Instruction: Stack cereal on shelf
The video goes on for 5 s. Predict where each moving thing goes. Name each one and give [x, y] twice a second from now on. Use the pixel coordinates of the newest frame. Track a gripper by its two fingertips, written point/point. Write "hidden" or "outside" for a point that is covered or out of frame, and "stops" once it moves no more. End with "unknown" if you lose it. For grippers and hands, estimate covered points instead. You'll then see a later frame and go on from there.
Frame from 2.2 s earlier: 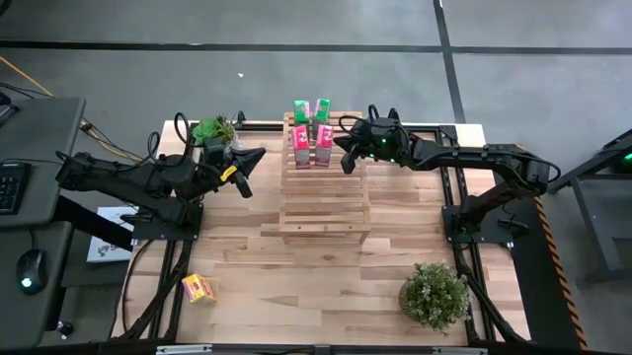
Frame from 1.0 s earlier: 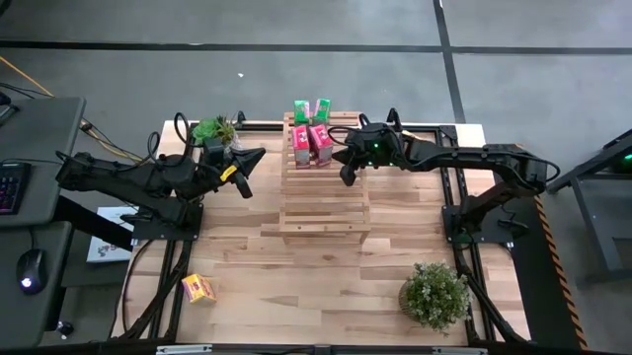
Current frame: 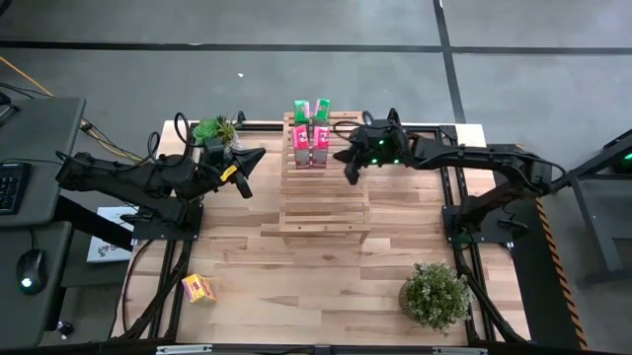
yellow cereal box: [406, 147] [406, 147] [406, 147] [406, 147] [406, 147] [404, 141] [382, 150] [337, 181] [311, 187] [311, 181] [311, 180]
robot's right gripper: [332, 157]/[332, 157] [393, 149]/[394, 148] [400, 140]/[414, 127] [401, 148]/[413, 133] [403, 150]/[412, 140] [411, 145]/[414, 141] [399, 145]/[400, 141] [345, 192]/[344, 183] [317, 197]/[316, 189] [310, 189]/[310, 172] [301, 184]/[301, 165]

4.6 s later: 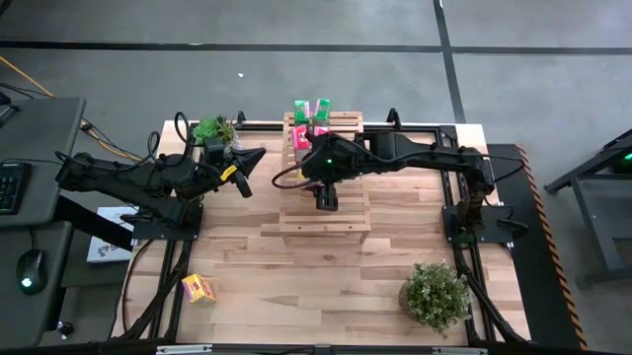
robot's left gripper: [265, 149]/[265, 149] [265, 149]/[265, 149] [265, 150]/[265, 150] [283, 168]/[283, 168] [296, 174]/[296, 174] [301, 177]/[301, 177] [300, 191]/[300, 191] [301, 200]/[301, 200] [285, 166]/[285, 166] [294, 179]/[294, 179] [297, 189]/[297, 189]
robot's right gripper: [307, 189]/[307, 171] [306, 180]/[306, 160] [361, 189]/[362, 186] [332, 193]/[332, 192] [326, 195]/[326, 195] [325, 192]/[325, 192] [326, 186]/[326, 186] [325, 183]/[325, 183] [326, 185]/[326, 185] [319, 188]/[319, 188] [313, 187]/[313, 187]

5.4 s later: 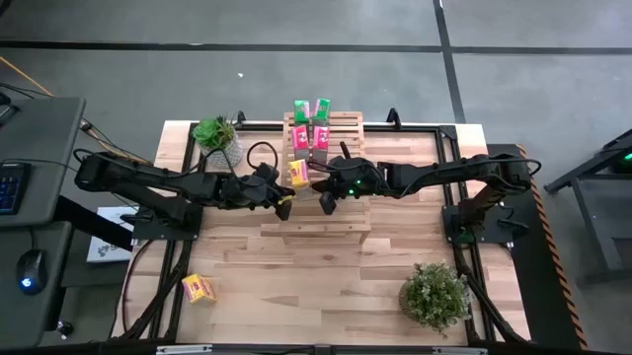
robot's left gripper: [296, 191]/[296, 191] [295, 187]/[295, 187] [296, 188]/[296, 188] [296, 187]/[296, 187] [288, 182]/[288, 182] [276, 171]/[276, 171] [259, 140]/[264, 154] [244, 152]/[254, 172] [208, 220]/[229, 226] [176, 274]/[203, 274] [179, 288]/[205, 288]
robot's right gripper: [312, 187]/[312, 187] [312, 187]/[312, 187] [312, 186]/[312, 186] [313, 186]/[313, 186] [314, 186]/[314, 186] [334, 183]/[334, 183] [357, 163]/[357, 163] stops

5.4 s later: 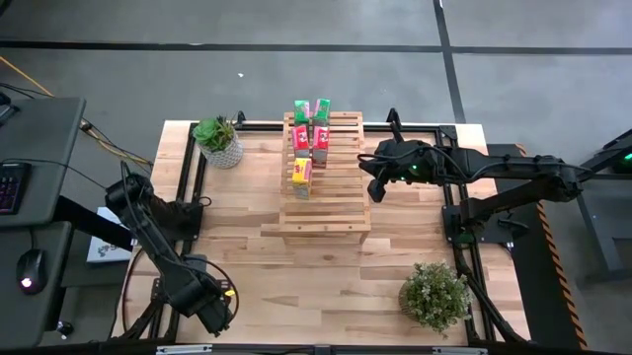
yellow cereal box: hidden hidden hidden hidden hidden [243, 258] [293, 208] [335, 170] [339, 178] [333, 180] [331, 180]
robot's left gripper: [176, 292]/[202, 292] [184, 291]/[209, 291] [188, 287]/[212, 287] [192, 287]/[208, 287] [198, 278]/[209, 278] [222, 254]/[230, 256] [278, 182]/[283, 187] [316, 162]/[323, 167] [325, 169]/[330, 175] [318, 166]/[326, 175] [319, 165]/[329, 176]
robot's right gripper: [359, 166]/[359, 166] [359, 166]/[359, 166] [360, 164]/[360, 164] [360, 163]/[360, 163] [361, 162]/[361, 162] [361, 162]/[361, 162] [360, 161]/[360, 161] [356, 156]/[356, 156] [375, 142]/[375, 142] stops

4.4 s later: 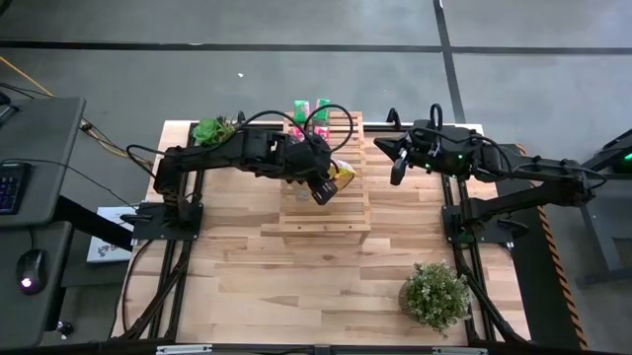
robot's left gripper: [321, 166]/[328, 175] [318, 165]/[327, 176] [322, 163]/[332, 174] [296, 129]/[301, 134] [277, 156]/[277, 156] [283, 162]/[283, 162] [288, 165]/[288, 165] [296, 176]/[296, 176] [295, 177]/[295, 177] [294, 175]/[294, 175] [284, 171]/[284, 171]
robot's right gripper: [375, 141]/[375, 141] [375, 141]/[375, 141] [375, 141]/[375, 141] [375, 141]/[375, 141] [370, 163]/[370, 163] [358, 185]/[358, 185] [341, 188]/[341, 188] [342, 178]/[342, 178] [337, 172]/[337, 172] [331, 172]/[331, 172] [336, 178]/[336, 178]

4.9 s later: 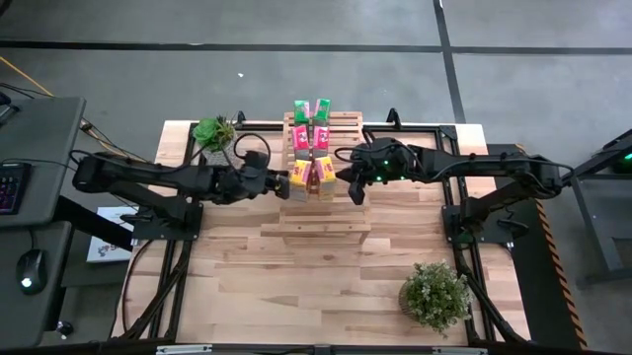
robot's left gripper: [289, 172]/[289, 172] [289, 181]/[289, 181] [298, 184]/[298, 184] [288, 176]/[288, 176] [285, 164]/[285, 164] [286, 143]/[286, 143] [296, 144]/[296, 144] [296, 143]/[296, 143] [298, 147]/[298, 147] [296, 145]/[296, 145] [280, 124]/[280, 124]
robot's right gripper: [335, 175]/[335, 175] [335, 188]/[335, 188] [334, 188]/[334, 188] [334, 186]/[334, 186] [333, 185]/[333, 185] [343, 163]/[343, 163] [340, 147]/[340, 147] [337, 151]/[337, 151] [337, 151]/[337, 151] [336, 154]/[336, 154] [340, 142]/[340, 142]

